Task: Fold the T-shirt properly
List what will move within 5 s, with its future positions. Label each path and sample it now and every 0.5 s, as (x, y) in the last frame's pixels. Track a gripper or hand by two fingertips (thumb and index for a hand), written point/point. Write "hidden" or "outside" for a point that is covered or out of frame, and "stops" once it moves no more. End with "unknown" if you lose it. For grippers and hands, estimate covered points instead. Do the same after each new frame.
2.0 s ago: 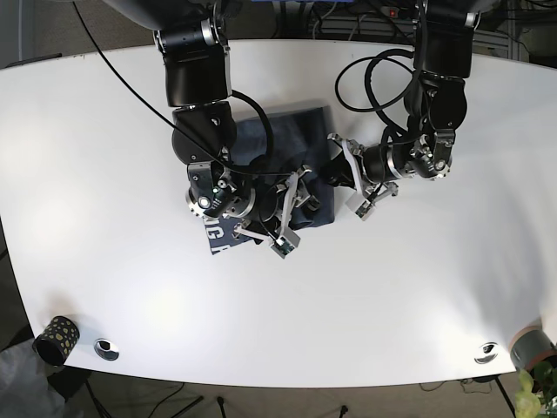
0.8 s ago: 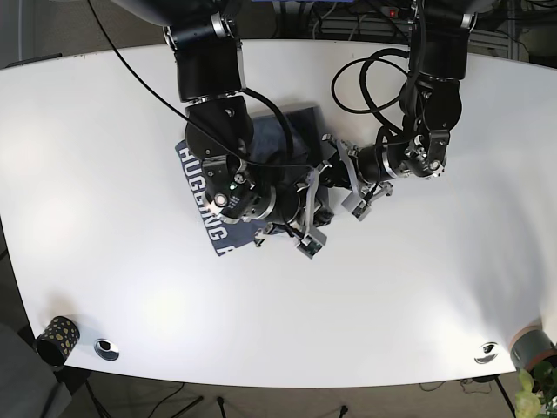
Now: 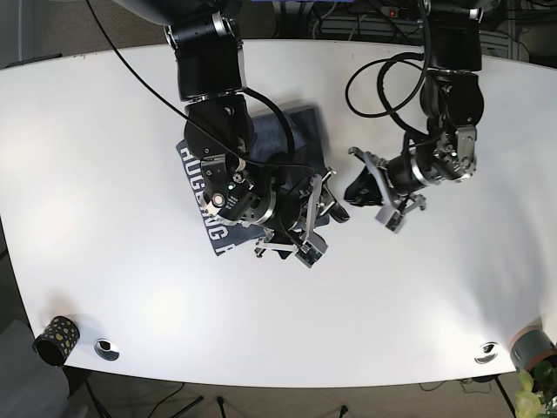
navy blue T-shirt: (259, 179) (259, 179) (259, 179) (261, 176) (261, 176) (262, 176) (273, 176) (301, 177) (326, 171) (343, 165) (367, 163)
grey T-shirt: (23, 376) (23, 376) (24, 380) (30, 389) (30, 389) (30, 388) (30, 386) (28, 386) (30, 397) (29, 397) (27, 392)
robot's left gripper: (353, 202)/(350, 200) (379, 226)/(376, 223) (259, 234)/(256, 231) (301, 205)/(299, 203) (329, 224)/(326, 221) (272, 160)/(270, 156) (295, 164)/(292, 162) (355, 223)/(353, 221) (378, 271)/(376, 269) (373, 244)/(370, 241) (381, 243)/(363, 235)
robot's right gripper: (339, 218)/(317, 239) (262, 232)/(237, 244) (208, 223)/(201, 226) (228, 218)/(221, 219) (221, 233)/(214, 236) (229, 252)/(222, 255) (232, 246)/(225, 248) (232, 203)/(225, 206) (264, 171)/(257, 176) (256, 167)/(250, 172) (345, 127)/(340, 133)

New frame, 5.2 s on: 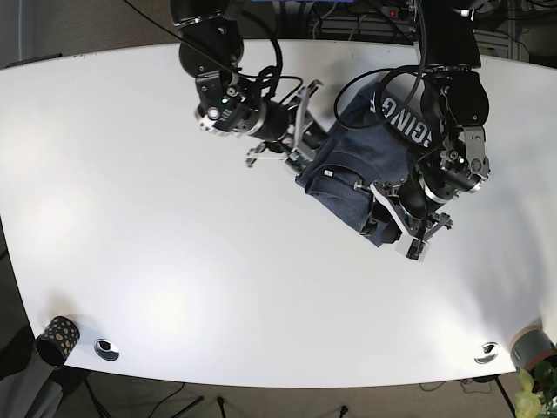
navy blue T-shirt: (379, 163) (379, 163) (396, 186) (475, 170) (546, 153) (539, 156) stops
grey T-shirt: (26, 391) (26, 394) (28, 395) (31, 396) (36, 399) (33, 387) (24, 389) (29, 401) (35, 409) hidden (126, 413)
robot's left gripper: (384, 240)/(366, 233) (390, 203)/(372, 193) (404, 194)/(388, 185) (514, 198)/(500, 194) outside outside/(552, 183) (512, 234)/(495, 230) (428, 222)/(409, 217) (404, 137)/(384, 132) (423, 70)/(402, 67) outside
robot's right gripper: (325, 138)/(319, 144) (280, 152)/(273, 157) (278, 161)/(271, 166) (277, 164)/(270, 169) (277, 173)/(270, 178) (254, 185)/(247, 191) (205, 219)/(198, 223) (156, 204)/(148, 206) (157, 137)/(150, 138) (162, 60)/(155, 61) outside

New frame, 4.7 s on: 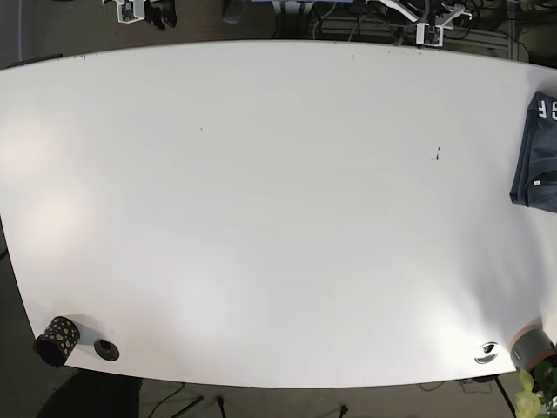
navy blue T-shirt: (537, 157) (537, 157) (537, 157) (537, 157) (537, 157) (537, 157) (537, 157) (537, 157) (528, 176) (458, 253) hidden
grey T-shirt: hidden (126, 413) (161, 399) (251, 310) (308, 232) (315, 171) (317, 159) stops
human hand: outside outside outside outside (211, 399)/(218, 381) outside (386, 416)/(401, 393) (492, 276)/(508, 241) (504, 221)/(520, 197) (436, 292)/(446, 271) outside
robot's left gripper: (420, 40)/(400, 37) outside (380, 1)/(371, 1) (382, 3)/(374, 3) (380, 11)/(358, 8) outside outside (419, 22)/(395, 17) (444, 79)/(419, 77) (444, 92)/(409, 89) (438, 99)/(403, 96)
robot's right gripper: (169, 26)/(161, 28) outside outside (218, 14)/(212, 15) (215, 30)/(209, 31) outside outside outside (158, 51)/(150, 52) (164, 135)/(138, 137) (188, 233)/(161, 237)

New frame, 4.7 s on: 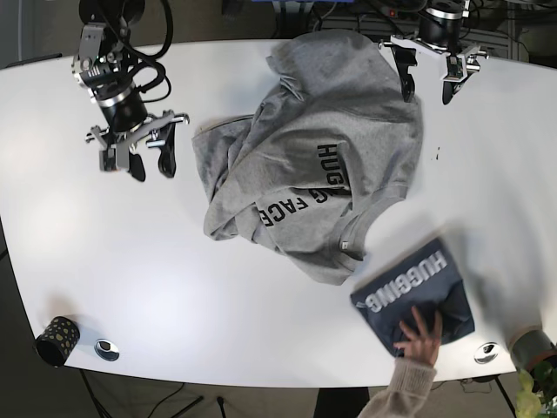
grey T-shirt: (317, 159) (317, 159) (317, 159) (317, 159) (318, 160) (310, 198) (295, 262) (304, 302) (321, 337) (311, 340) (297, 335)
robot's left gripper: (444, 97)/(410, 94) (437, 100)/(402, 97) (436, 98)/(401, 95) (424, 95)/(390, 91) (424, 98)/(390, 94) (424, 126)/(391, 122) (431, 163)/(397, 159) (415, 197)/(382, 192) (399, 245)/(366, 239) (383, 259)/(351, 252) (350, 272)/(319, 262)
robot's right gripper: (165, 177)/(139, 179) (218, 251)/(193, 257) (272, 264)/(250, 272) (305, 249)/(284, 257) (306, 242)/(296, 246) (307, 289)/(306, 290) outside outside outside outside outside

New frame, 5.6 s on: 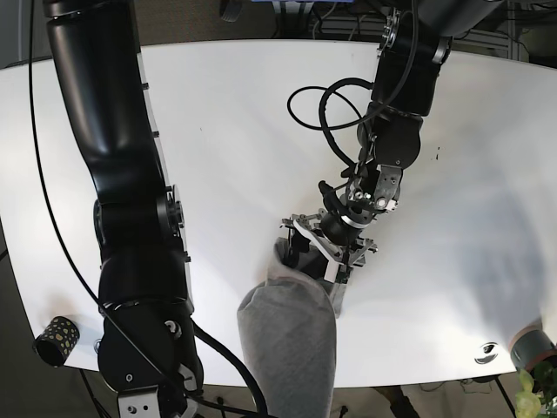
grey T-shirt: (290, 335) (287, 327) (289, 327) (291, 327) (292, 334) (290, 349) (283, 348) (273, 284) (309, 226) (305, 187) (304, 176)
robot's left gripper: (323, 279)/(292, 270) (325, 260)/(297, 246) (310, 259)/(282, 246) (290, 255)/(270, 245) (323, 270)/(323, 270) (431, 348)/(430, 348) (463, 402)/(462, 401) (434, 293)/(433, 293) (454, 190)/(454, 189) (461, 130)/(461, 129) (464, 119)/(463, 118)
robot's right gripper: outside outside outside outside outside outside outside (127, 319)/(126, 319) (152, 215)/(151, 215) (150, 154)/(149, 154) (167, 128)/(145, 125)

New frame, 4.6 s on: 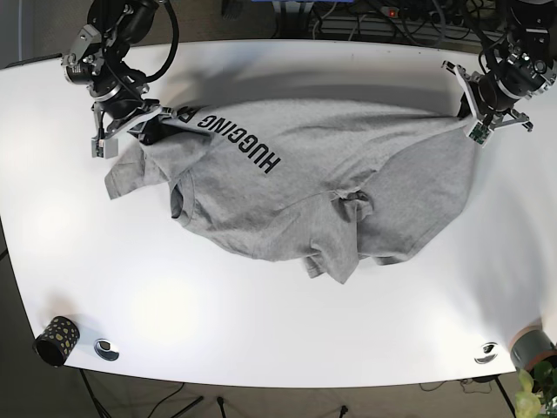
grey T-shirt: (305, 179) (304, 175) (303, 172) (303, 169) (303, 169) (303, 169) (303, 169) (302, 169) (300, 168) (273, 171) (259, 175)
robot's left gripper: (463, 124)/(462, 123) (462, 122)/(462, 122) (463, 122)/(463, 122) (472, 135)/(471, 135) (473, 141)/(472, 141) (462, 135)/(461, 135) (461, 135)/(460, 135) (461, 135)/(460, 135) (464, 137)/(463, 137) (474, 164)/(473, 163) (460, 212)/(460, 212)
robot's right gripper: (153, 144)/(152, 144) (165, 132)/(141, 130) (169, 116)/(145, 117) (168, 113)/(145, 116) (193, 200)/(170, 207) (228, 249)/(206, 256) (248, 243)/(227, 248) (273, 238)/(253, 243) (260, 238)/(257, 239) (198, 236)/(196, 237) (193, 237)/(191, 238)

